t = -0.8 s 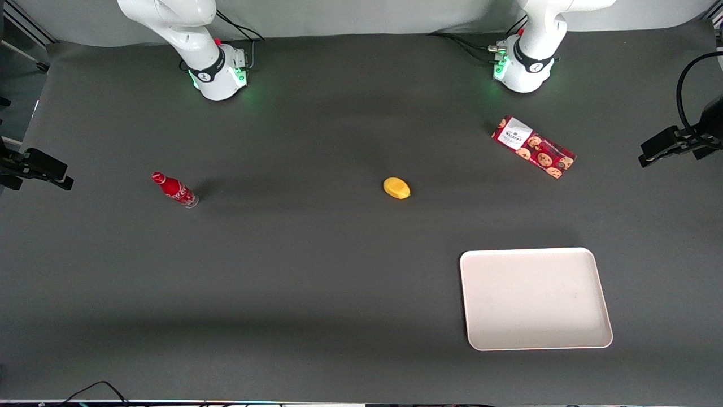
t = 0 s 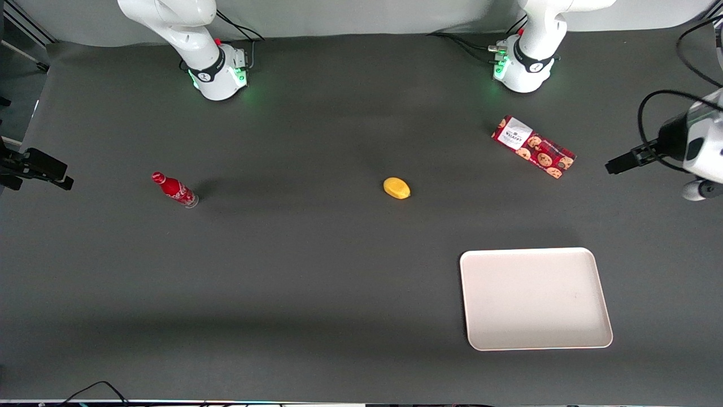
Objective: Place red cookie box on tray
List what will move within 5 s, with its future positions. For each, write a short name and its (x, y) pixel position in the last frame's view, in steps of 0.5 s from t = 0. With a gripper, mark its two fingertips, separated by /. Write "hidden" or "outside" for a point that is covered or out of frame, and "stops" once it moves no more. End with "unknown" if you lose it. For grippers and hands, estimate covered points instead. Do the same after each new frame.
red cookie box: (533, 148) (533, 148) (533, 148) (533, 148) (533, 148) (533, 148) (533, 151) (537, 157) (561, 167) (602, 199) (638, 259)
gripper: (608, 170)/(647, 153) (566, 167)/(596, 147) (535, 152)/(562, 134) (531, 152)/(555, 134) (528, 150)/(550, 133) (524, 153)/(544, 137) (529, 148)/(533, 146) (532, 152)/(533, 151) (553, 167)/(555, 166) (596, 191)/(599, 190) (631, 260)/(634, 260)

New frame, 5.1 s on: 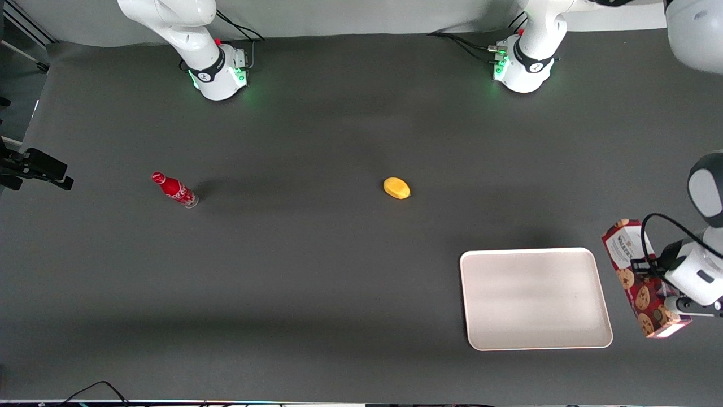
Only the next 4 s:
red cookie box: (646, 278) (621, 286) (602, 294) (597, 297) stops
gripper: (638, 275)/(641, 275) (605, 286)/(607, 287) (600, 292)/(602, 292) (593, 294)/(604, 294) (598, 299)/(635, 299) (617, 278)/(657, 276) (635, 198)/(677, 195) (639, 151)/(689, 150) (633, 155)/(685, 155)

